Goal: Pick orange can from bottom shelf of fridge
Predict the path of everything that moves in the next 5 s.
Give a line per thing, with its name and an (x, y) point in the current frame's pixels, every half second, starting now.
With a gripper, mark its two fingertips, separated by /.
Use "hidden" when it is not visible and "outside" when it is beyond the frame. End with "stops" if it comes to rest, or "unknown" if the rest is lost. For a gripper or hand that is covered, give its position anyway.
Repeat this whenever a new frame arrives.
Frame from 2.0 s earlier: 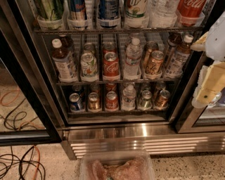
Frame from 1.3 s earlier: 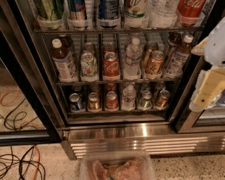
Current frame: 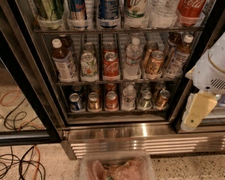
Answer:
robot gripper: (186, 129)/(186, 75) (181, 138)/(184, 89) (171, 146)/(183, 107) (165, 149)/(177, 113) (160, 153)/(174, 120) (153, 153)/(169, 124) (146, 153)/(165, 129) (145, 152)/(164, 129) (142, 148)/(163, 128) (140, 140)/(163, 125) (140, 136)/(163, 122)

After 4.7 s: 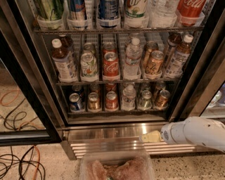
robot gripper: (140, 139)/(163, 124) (140, 134)/(163, 121) (141, 130)/(164, 119) (141, 128)/(165, 117) (139, 126)/(162, 117) (138, 124)/(159, 117) (140, 120)/(161, 116) (143, 117)/(165, 114) (145, 115)/(167, 112) (146, 113)/(169, 110) (147, 111)/(168, 108)

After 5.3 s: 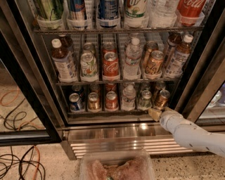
robot gripper: (148, 110)/(166, 108) (150, 109)/(168, 107) (151, 107)/(169, 105) (152, 104)/(169, 102) (153, 102)/(170, 100) (153, 100)/(170, 99) (153, 98)/(170, 97) stops

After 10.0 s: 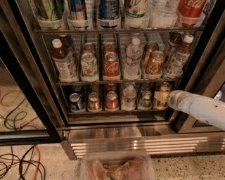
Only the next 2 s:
orange can: (163, 96) (162, 105) (159, 112) (156, 118) (153, 125)
robot gripper: (154, 95)/(171, 94) (154, 103)/(170, 101) (152, 111)/(168, 107) (149, 117)/(165, 113) (146, 124)/(162, 118)

